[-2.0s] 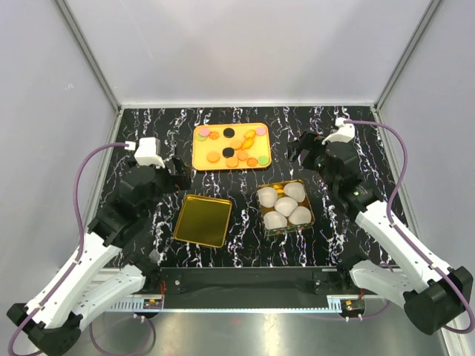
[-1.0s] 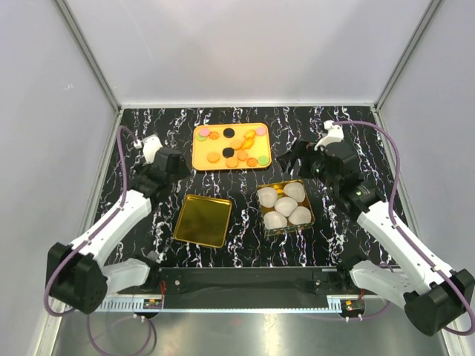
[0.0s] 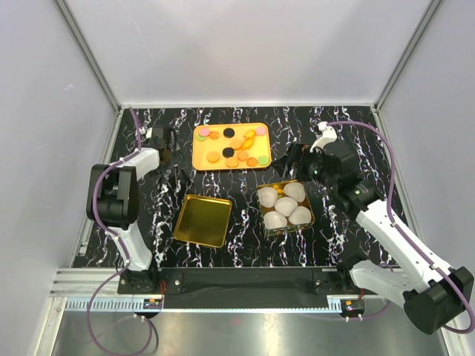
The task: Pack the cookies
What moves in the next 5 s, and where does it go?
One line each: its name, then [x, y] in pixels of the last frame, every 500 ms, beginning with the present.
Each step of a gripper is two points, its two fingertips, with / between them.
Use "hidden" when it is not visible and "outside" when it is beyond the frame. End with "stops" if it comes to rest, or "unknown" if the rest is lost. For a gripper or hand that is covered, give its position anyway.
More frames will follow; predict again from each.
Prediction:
metal tongs: [170, 165] [170, 165] [170, 163] [172, 154] [192, 156] [208, 161] [206, 164] [207, 166] [207, 166] [208, 162] [215, 164]
robot's left gripper: [158, 173]/[178, 163] [158, 174]/[176, 167] [161, 173]/[173, 168] [163, 159]/[176, 155] [180, 162]/[192, 160] [195, 168]/[208, 168] [198, 173]/[210, 173] [201, 174]/[212, 174] [202, 174]/[210, 175] [201, 169]/[209, 169] [208, 169]/[216, 170]

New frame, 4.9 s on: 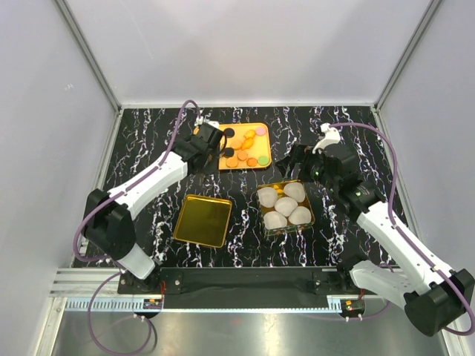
metal tongs: [210, 161] [236, 178] [253, 194] [256, 204] [255, 203] [249, 187] [243, 171] [239, 160] [235, 160] stops
round orange cookie: hidden [258, 171] [265, 178] [267, 191] [267, 195] stops
robot's left gripper: [205, 168]/[213, 169] [229, 178]/[238, 180] [247, 197]/[255, 201] [243, 207]/[252, 211] [245, 207]/[255, 212] [244, 207]/[257, 213] [245, 193]/[258, 197] [222, 164]/[235, 166] [222, 164]/[235, 166] [226, 167]/[238, 169] [227, 167]/[238, 169]
robot's right gripper: [277, 163]/[299, 164] [287, 161]/[310, 163] [291, 161]/[315, 164] [290, 161]/[314, 164] stops

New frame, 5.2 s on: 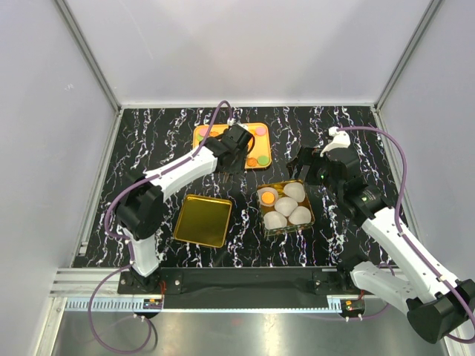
metal tongs: [235, 163] [235, 162] [234, 160] [242, 164] [257, 177] [272, 191] [280, 201] [281, 202] [277, 196] [249, 164] [225, 158]
round orange cookie: hidden hidden hidden [260, 151] [271, 159] [287, 174] [293, 189] stops
robot's left gripper: [227, 168]/[237, 170] [228, 170]/[237, 171] [227, 166]/[235, 168] [230, 165]/[238, 166] [254, 180]/[262, 183] [266, 192]/[274, 196] [271, 202]/[279, 207] [272, 202]/[282, 208] [271, 197]/[281, 203] [237, 162]/[248, 164] [218, 165]/[229, 166]
robot's right gripper: [288, 164]/[312, 167] [288, 165]/[312, 167] [288, 165]/[312, 167] [288, 165]/[312, 167] [295, 163]/[321, 167] [307, 163]/[333, 168] [310, 164]/[336, 169] [310, 165]/[336, 170] [309, 166]/[335, 171] [306, 165]/[332, 170] [301, 168]/[327, 172]

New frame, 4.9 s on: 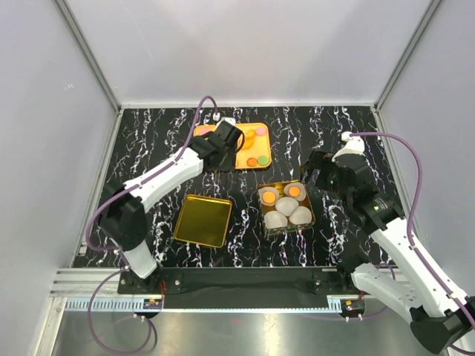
metal tongs: [226, 158] [223, 160] [223, 161] [223, 162] [223, 162] [223, 162] [223, 160] [222, 157] [222, 161] [241, 179] [254, 198]
round black cookie: hidden hidden hidden hidden hidden hidden hidden hidden hidden [258, 165] [269, 182]
robot's left gripper: [218, 164]/[229, 165] [215, 165]/[225, 166] [215, 168]/[225, 169] [215, 169]/[226, 170] [215, 168]/[226, 169] [216, 168]/[226, 169] [216, 167]/[225, 168] [217, 162]/[225, 163] [216, 166]/[224, 167] [233, 181]/[242, 183] [245, 202]/[254, 206]

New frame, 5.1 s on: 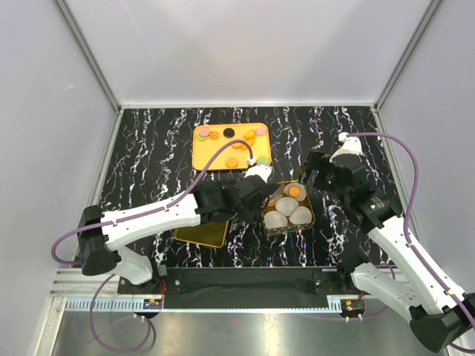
metal tongs: [257, 203] [266, 214] [271, 218] [263, 205] [232, 161] [223, 160] [226, 166] stops
round black cookie: [273, 188] [282, 200] [284, 207] stops
robot's left gripper: [248, 208]/[257, 212] [255, 217]/[264, 222] [258, 220]/[269, 226] [255, 214]/[266, 220] [216, 163]/[228, 164] [214, 168]/[226, 169] [216, 170]/[227, 172] [215, 174]/[227, 175] [217, 177]/[227, 179] [217, 177]/[225, 178] [217, 171]/[225, 172]

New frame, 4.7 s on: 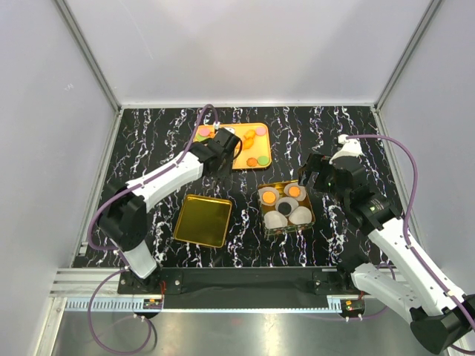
metal tongs: [223, 168] [226, 166] [248, 183] [269, 204] [283, 223] [285, 223] [285, 223] [276, 209] [241, 161] [228, 148] [229, 147]
round orange cookie: hidden hidden [260, 168] [287, 189] [301, 209] [303, 211] [301, 215] stops
robot's left gripper: [217, 173]/[225, 174] [219, 172]/[228, 173] [239, 183]/[248, 186] [259, 205]/[268, 210] [273, 222]/[282, 228] [275, 223]/[284, 230] [275, 223]/[285, 231] [269, 209]/[280, 215] [232, 160]/[244, 162] [220, 155]/[231, 156] [223, 155]/[234, 155]

